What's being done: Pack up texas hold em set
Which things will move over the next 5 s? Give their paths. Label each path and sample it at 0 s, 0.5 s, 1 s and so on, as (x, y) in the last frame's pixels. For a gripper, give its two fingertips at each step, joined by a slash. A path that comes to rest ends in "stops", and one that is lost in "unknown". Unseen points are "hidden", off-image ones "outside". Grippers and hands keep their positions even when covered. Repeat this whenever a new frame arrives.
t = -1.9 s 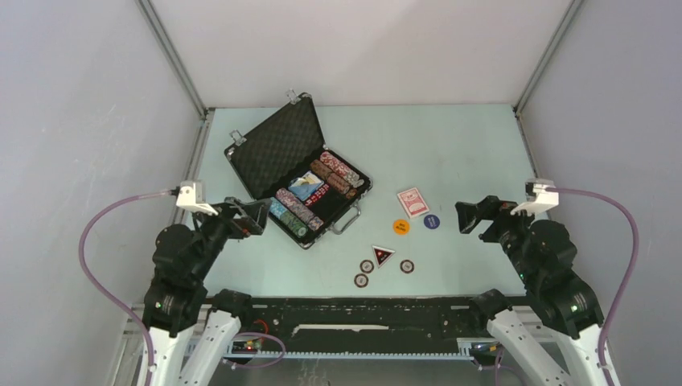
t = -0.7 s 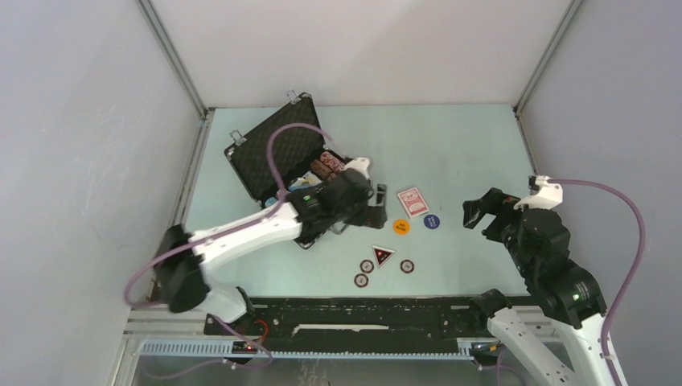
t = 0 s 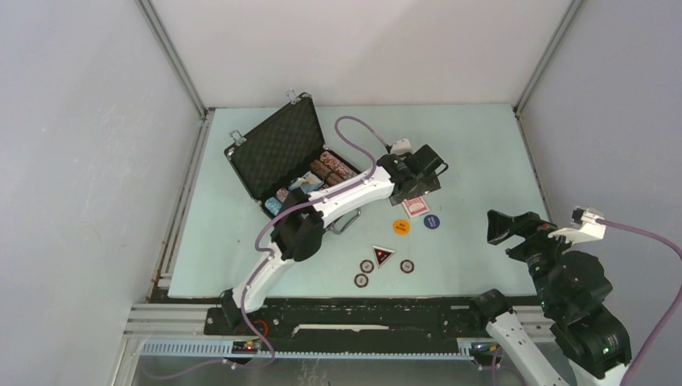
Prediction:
red card deck: (412, 202) (412, 202) (411, 201) (404, 198) (401, 196) (400, 196) (400, 196) (400, 196) (393, 197) (361, 198) (329, 200)
robot's left gripper: (403, 198)/(431, 187) (437, 193)/(463, 186) (432, 205)/(458, 198) (395, 205)/(423, 212) (394, 175)/(419, 190) (390, 185)/(413, 199) (392, 189)/(414, 201) (392, 190)/(411, 202) (392, 188)/(408, 199) (350, 176)/(369, 188) (313, 192)/(330, 205)
robot's right gripper: (492, 210)/(522, 221) (494, 215)/(525, 226) (498, 217)/(528, 228) (496, 217)/(526, 228) (491, 219)/(522, 228) (491, 220)/(521, 228) (491, 220)/(521, 229) (491, 221)/(521, 229) (489, 219)/(520, 228) (445, 212)/(476, 218) (434, 216)/(463, 218)

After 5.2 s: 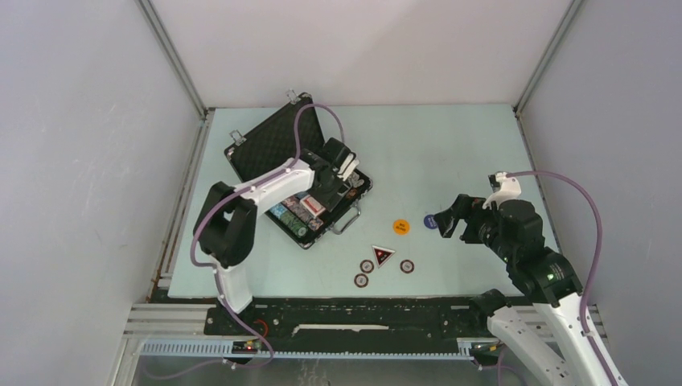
robot's left gripper: (313, 194)/(329, 207) (321, 189)/(336, 201) (320, 191)/(335, 203) (322, 195)/(338, 207) (316, 187)/(339, 201) (317, 192)/(340, 198) (321, 199)/(345, 203) (321, 195)/(348, 202) (350, 229)/(375, 237) (372, 241)/(397, 257) (370, 243)/(394, 260)
robot's right gripper: (435, 216)/(464, 218) (436, 215)/(465, 217) (435, 216)/(464, 218) (435, 217)/(464, 218) (435, 217)/(464, 219) (435, 217)/(464, 219) (435, 217)/(464, 219) (431, 217)/(460, 218) (416, 222)/(445, 225) (448, 206)/(476, 213) (455, 210)/(484, 217)

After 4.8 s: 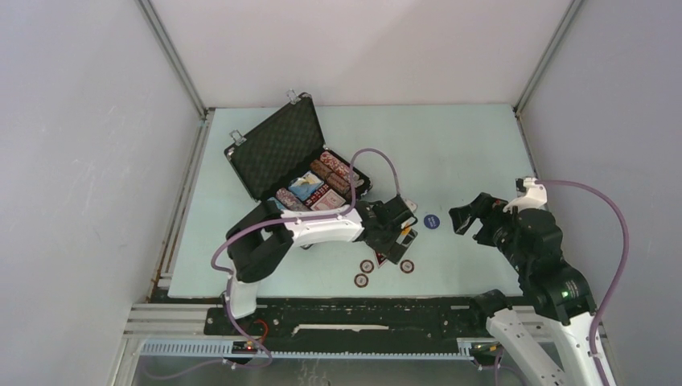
triangular all-in button: (383, 255) (383, 255) (383, 255) (383, 255) (383, 255) (380, 254) (366, 218) (333, 201) (328, 201) (326, 195) (321, 186)
robot's left gripper: (372, 241)/(396, 258) (372, 244)/(393, 260) (371, 245)/(392, 262) (374, 245)/(393, 260) (374, 245)/(391, 260) (373, 244)/(388, 257) (359, 211)/(376, 221) (317, 191)/(334, 201) (320, 195)/(332, 208) (324, 190)/(337, 202) (312, 178)/(326, 190)

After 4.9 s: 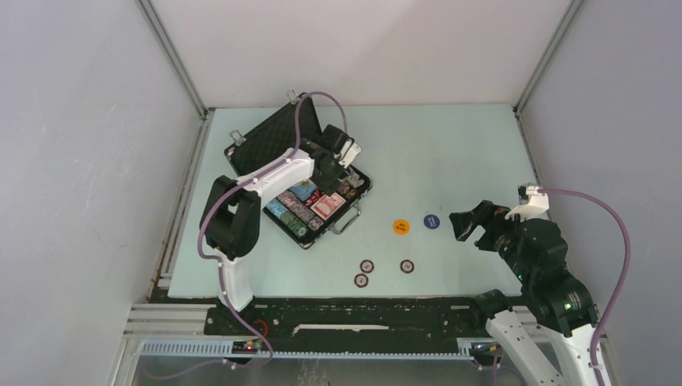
triangular all-in button: (322, 187) (315, 181) (314, 180) (313, 178) (311, 177) (309, 177) (308, 177) (309, 179) (309, 181) hidden (311, 174)
robot's left gripper: (315, 180)/(329, 192) (311, 175)/(324, 187) (308, 175)/(321, 186) (301, 167)/(319, 180) (300, 166)/(322, 180) (297, 175)/(322, 175) (303, 177)/(326, 174) (303, 180)/(327, 178) (311, 189)/(335, 186) (301, 186)/(328, 183) (305, 173)/(331, 170)

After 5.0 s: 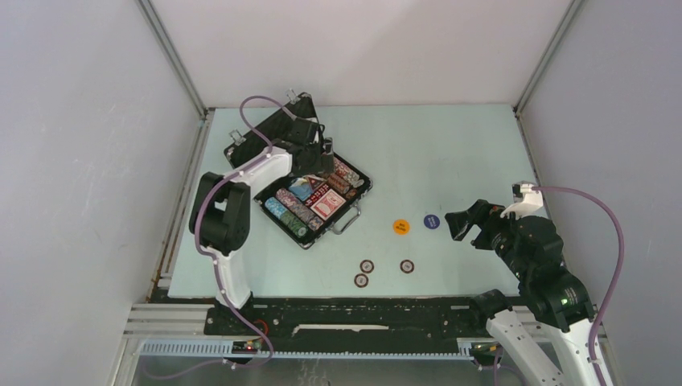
robot's left gripper: (305, 173)/(331, 170) (305, 175)/(331, 172) (295, 176)/(322, 174) (297, 175)/(322, 173) (311, 182)/(333, 176) (318, 177)/(341, 172) (297, 182)/(323, 184) (300, 174)/(324, 181) stops

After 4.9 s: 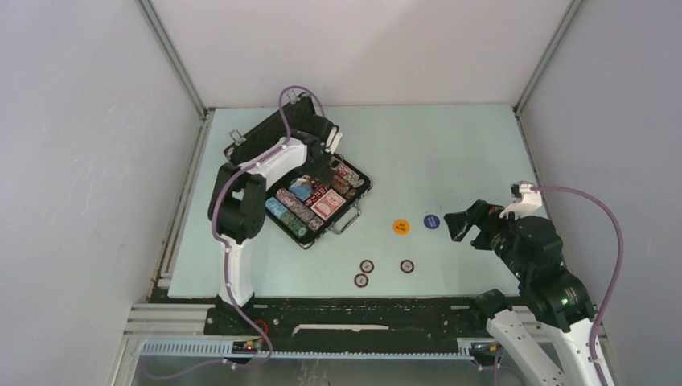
robot's left gripper: (303, 172)/(325, 184) (304, 173)/(323, 184) (306, 174)/(321, 183) (311, 177)/(325, 188) (314, 175)/(326, 186) (310, 175)/(322, 185) (304, 172)/(323, 186) (301, 161)/(324, 173) (297, 171)/(324, 173) (316, 200)/(340, 200) (370, 217)/(395, 228)

